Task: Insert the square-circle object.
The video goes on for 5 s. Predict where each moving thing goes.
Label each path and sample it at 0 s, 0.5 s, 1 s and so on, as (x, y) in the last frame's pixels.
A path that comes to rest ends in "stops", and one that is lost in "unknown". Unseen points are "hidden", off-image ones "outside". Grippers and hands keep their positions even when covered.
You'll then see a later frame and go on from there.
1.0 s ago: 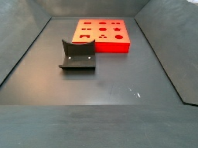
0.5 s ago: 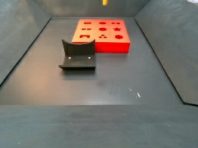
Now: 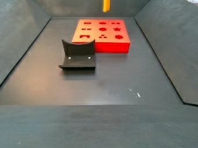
yellow two-pronged square-circle peg: (106, 5) (108, 6) (111, 7) (113, 8) (113, 7) (117, 7) (120, 7) (119, 7) (120, 9) (118, 9) (116, 8)

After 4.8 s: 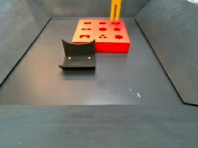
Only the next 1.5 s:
yellow two-pronged square-circle peg: (116, 8) (117, 9) (117, 10) (119, 11)

